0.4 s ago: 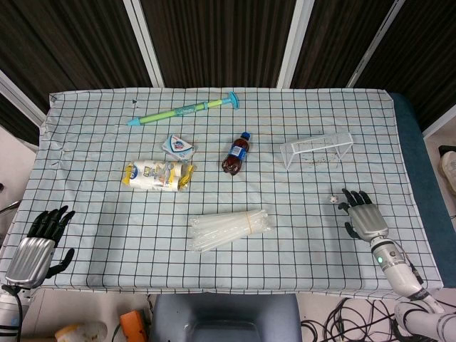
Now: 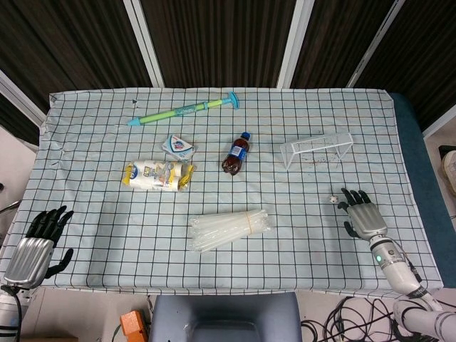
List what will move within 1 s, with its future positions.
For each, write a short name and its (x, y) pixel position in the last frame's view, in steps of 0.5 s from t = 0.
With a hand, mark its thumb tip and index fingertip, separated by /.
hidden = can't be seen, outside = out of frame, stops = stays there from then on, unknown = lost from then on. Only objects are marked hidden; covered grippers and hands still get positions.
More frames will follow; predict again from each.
small white toy soccer ball: (333, 199) (318, 170) (301, 148)
right robot hand: (346, 222)/(338, 207) (345, 207)/(338, 179) (353, 209)/(348, 178)

